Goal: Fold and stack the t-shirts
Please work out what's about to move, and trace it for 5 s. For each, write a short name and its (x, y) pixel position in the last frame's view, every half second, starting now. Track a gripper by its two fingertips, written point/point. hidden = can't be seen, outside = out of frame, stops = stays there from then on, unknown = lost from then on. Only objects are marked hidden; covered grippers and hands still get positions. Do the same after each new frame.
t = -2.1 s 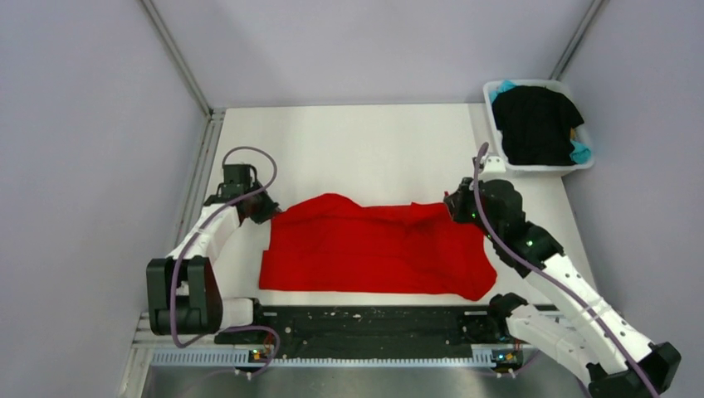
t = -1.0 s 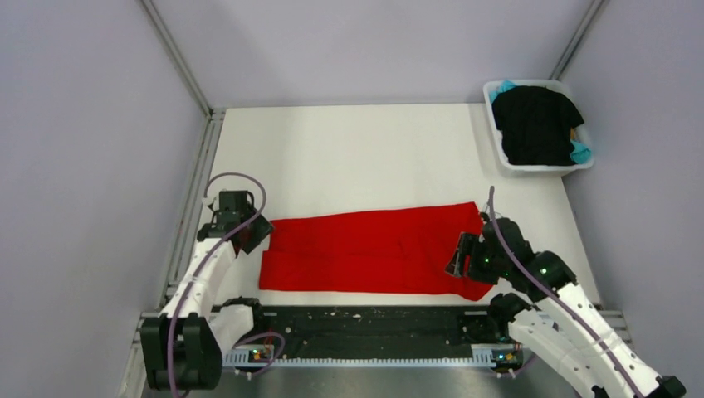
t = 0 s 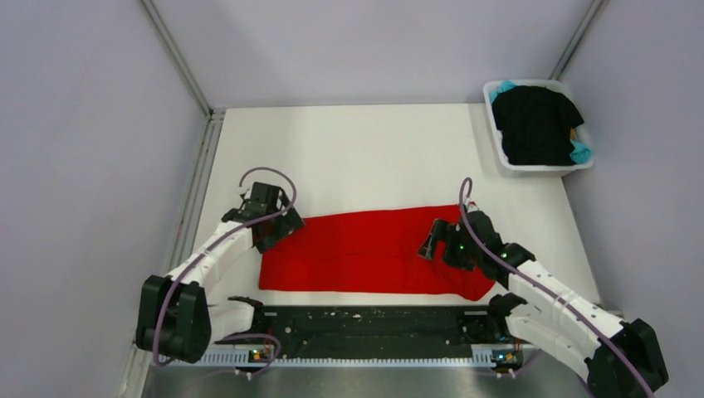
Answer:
red t-shirt: (381, 252) (381, 252) (381, 252) (381, 252) (379, 251) (380, 251) (381, 252) (381, 252) (381, 252) (379, 246) (374, 224)
robot's left gripper: (275, 244)/(300, 226) (271, 244)/(287, 232) (279, 242)/(280, 241) (277, 225)/(277, 225) (278, 204)/(278, 204) (270, 225)/(270, 225) (257, 236)/(280, 219) (291, 239)/(315, 223) (270, 254)/(296, 237) (302, 238)/(326, 223) (319, 240)/(344, 225)
robot's right gripper: (419, 252)/(446, 259) (422, 250)/(449, 257) (424, 249)/(451, 257) (424, 250)/(452, 257) (424, 250)/(452, 258) (425, 253)/(453, 261) (426, 256)/(455, 262) (427, 255)/(455, 261) (428, 255)/(456, 262) (426, 248)/(453, 258) (416, 180)/(439, 194)

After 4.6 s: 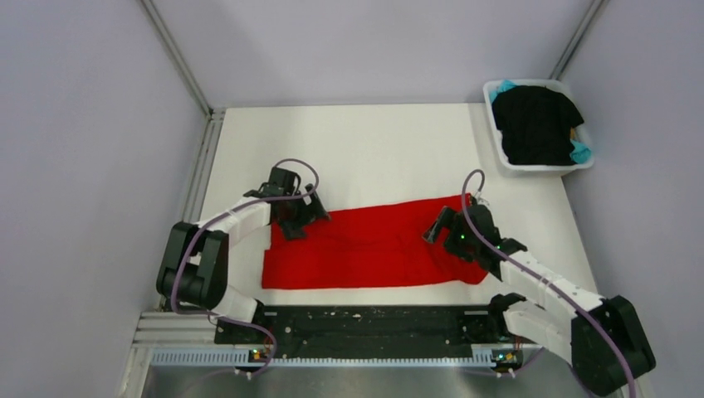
red t-shirt: (378, 244) (372, 217) (374, 191) (373, 187) (373, 187) (373, 187) (373, 187) (373, 187) (373, 187) (374, 196) (377, 190)
robot's left gripper: (307, 235)/(331, 220) (323, 252)/(348, 238) (347, 258)/(372, 245) (356, 253)/(385, 251) (305, 262)/(332, 251) (335, 260)/(336, 260) (331, 261)/(331, 261) (331, 261)/(331, 261) (331, 261)/(331, 261) (329, 273)/(329, 273) (338, 248)/(338, 248)
robot's right gripper: (425, 236)/(451, 249) (405, 157)/(427, 170) (374, 118)/(391, 128) (367, 123)/(387, 128) (392, 163)/(419, 164) (368, 245)/(395, 236) (388, 266)/(413, 260) (394, 278)/(404, 277) (397, 270)/(398, 270) (403, 294)/(403, 294) (397, 268)/(397, 268)

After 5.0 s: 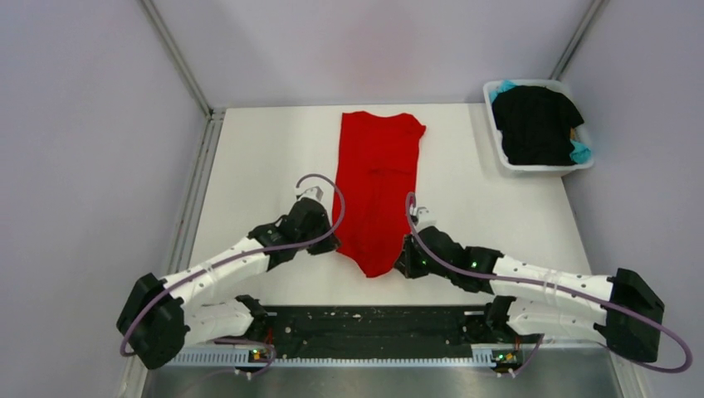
red t-shirt: (377, 189) (376, 174) (377, 168) (376, 166) (376, 166) (376, 166) (376, 166) (376, 166) (377, 167) (380, 178) (380, 215)
robot's left gripper: (339, 243)/(339, 243) (340, 191)/(340, 191) (341, 166)/(341, 166) (338, 162)/(344, 160) (316, 187)/(342, 176) (328, 211)/(338, 206) (338, 209)/(338, 209) (339, 209)/(339, 209) (339, 209)/(339, 209) (337, 219)/(337, 219) (330, 268)/(330, 268)
robot's right gripper: (396, 263)/(396, 263) (407, 217)/(407, 217) (409, 188)/(410, 188) (406, 175)/(417, 174) (396, 185)/(424, 186) (398, 213)/(416, 217) (398, 211)/(408, 214) (399, 214)/(408, 216) (401, 219)/(408, 220) (406, 232)/(406, 232) (405, 279)/(405, 279)

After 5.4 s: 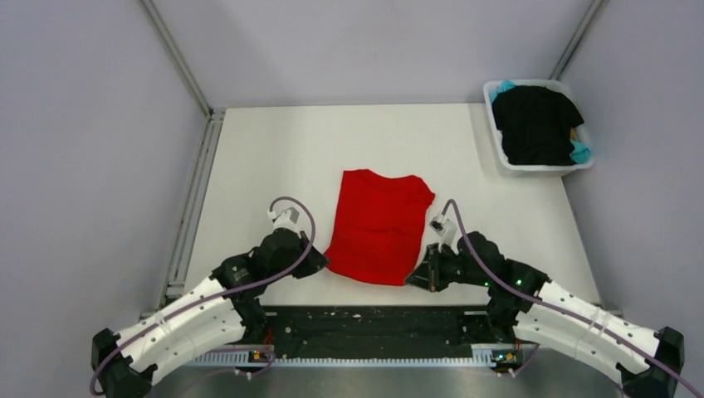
red t-shirt: (380, 227) (381, 209) (381, 204) (382, 200) (381, 195) (381, 195) (380, 198) (374, 204) (367, 211) (372, 205) (343, 182)
robot's left gripper: (328, 260)/(328, 260) (332, 204)/(332, 204) (337, 173)/(337, 173) (348, 163)/(348, 163) (333, 161)/(357, 152) (345, 171)/(369, 162) (347, 203)/(369, 192) (335, 230)/(359, 221) (309, 227)/(335, 216) (336, 208)/(337, 208) (311, 173)/(311, 173)
robot's right gripper: (405, 280)/(406, 280) (420, 232)/(420, 232) (430, 200)/(431, 200) (433, 187)/(433, 188) (427, 179)/(439, 182) (398, 191)/(414, 193) (389, 213)/(406, 218) (409, 225)/(432, 228) (426, 215)/(452, 217) (428, 218)/(454, 222) (430, 220)/(458, 223)

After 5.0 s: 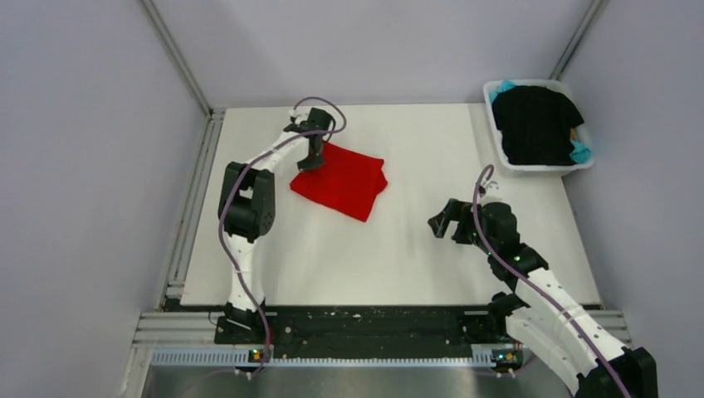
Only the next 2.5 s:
red t-shirt: (340, 180) (286, 153) (259, 144) stops
robot's left gripper: (306, 169)/(306, 169) (247, 149)/(248, 149) (220, 140)/(222, 139) (210, 131)/(237, 121) (280, 159)/(309, 149) (278, 214)/(307, 205)
robot's right gripper: (430, 220)/(458, 223) (434, 218)/(462, 221) (439, 218)/(468, 222) (444, 218)/(474, 224) (447, 218)/(476, 225) (451, 215)/(481, 223)

